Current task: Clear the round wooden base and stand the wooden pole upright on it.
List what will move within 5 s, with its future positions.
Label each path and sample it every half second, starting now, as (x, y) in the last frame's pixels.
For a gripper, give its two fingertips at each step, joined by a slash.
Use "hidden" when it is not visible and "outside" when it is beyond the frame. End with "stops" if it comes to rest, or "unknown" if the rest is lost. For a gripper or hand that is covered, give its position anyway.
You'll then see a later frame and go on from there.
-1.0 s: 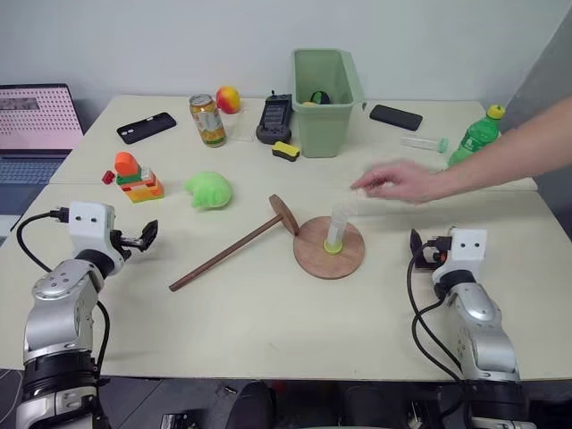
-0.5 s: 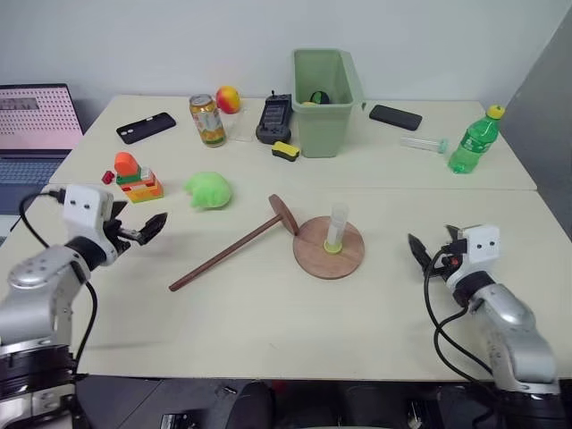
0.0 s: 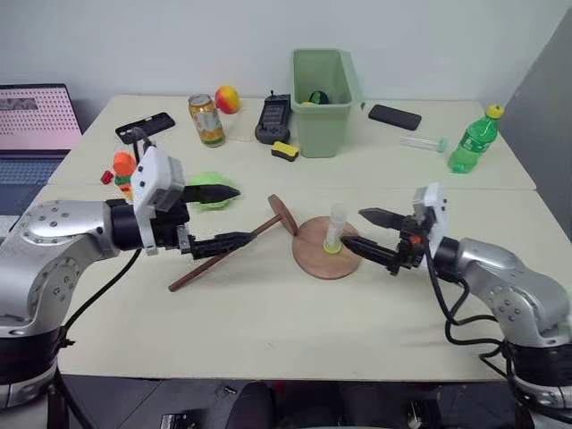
clear tube with yellow cap: (336, 229) (336, 229) (345, 224) (416, 181) (435, 174) (444, 176) (432, 173) (435, 174) (438, 175) (442, 176) (444, 177)
wooden pole with disc top: (247, 237) (247, 237) (247, 237) (241, 239) (243, 238) (250, 235) (240, 236) (243, 236) (263, 202) (294, 145) (330, 122)
left gripper: (257, 235)/(240, 192) (274, 237)/(260, 192) (281, 236)/(265, 191) (286, 232)/(271, 188) (275, 226)/(262, 186) (257, 217)/(248, 187) (256, 233)/(249, 207) (261, 246)/(252, 221) (282, 212)/(275, 196) (316, 155)/(310, 145) (354, 133)/(349, 128)
right gripper: (341, 239)/(358, 212) (321, 228)/(341, 205) (337, 206)/(346, 197) (411, 162)/(428, 153) (388, 189)/(415, 169) (333, 247)/(355, 215) (304, 290)/(327, 253) (306, 282)/(333, 251) (320, 270)/(349, 240) (339, 256)/(369, 226) (357, 246)/(388, 218)

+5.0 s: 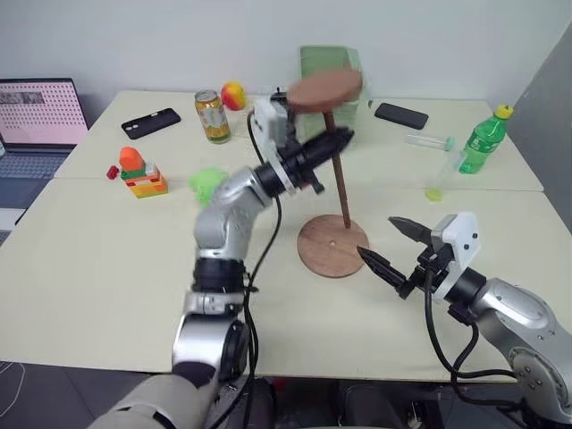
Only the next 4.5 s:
clear tube with yellow cap: (444, 177) (442, 177) (442, 177) (442, 177) (442, 177) (441, 178) (440, 180) (432, 186) (436, 186) (447, 182)
wooden pole with disc top: (330, 122) (356, 147) (354, 149) (346, 152) (346, 153) (345, 158) (341, 165) (334, 171) (333, 166) (318, 152)
left gripper: (354, 133)/(349, 128) (374, 159)/(368, 154) (372, 164)/(366, 158) (364, 166)/(359, 160) (364, 166)/(359, 160) (363, 172)/(358, 166) (359, 181)/(354, 175) (352, 182)/(347, 176) (351, 187)/(344, 178) (338, 206)/(321, 187)
right gripper: (357, 246)/(388, 218) (354, 252)/(387, 224) (347, 273)/(375, 246) (347, 273)/(375, 246) (347, 273)/(376, 246) (347, 272)/(377, 246) (349, 270)/(379, 244) (350, 270)/(380, 245) (348, 268)/(378, 243) (345, 267)/(374, 242)

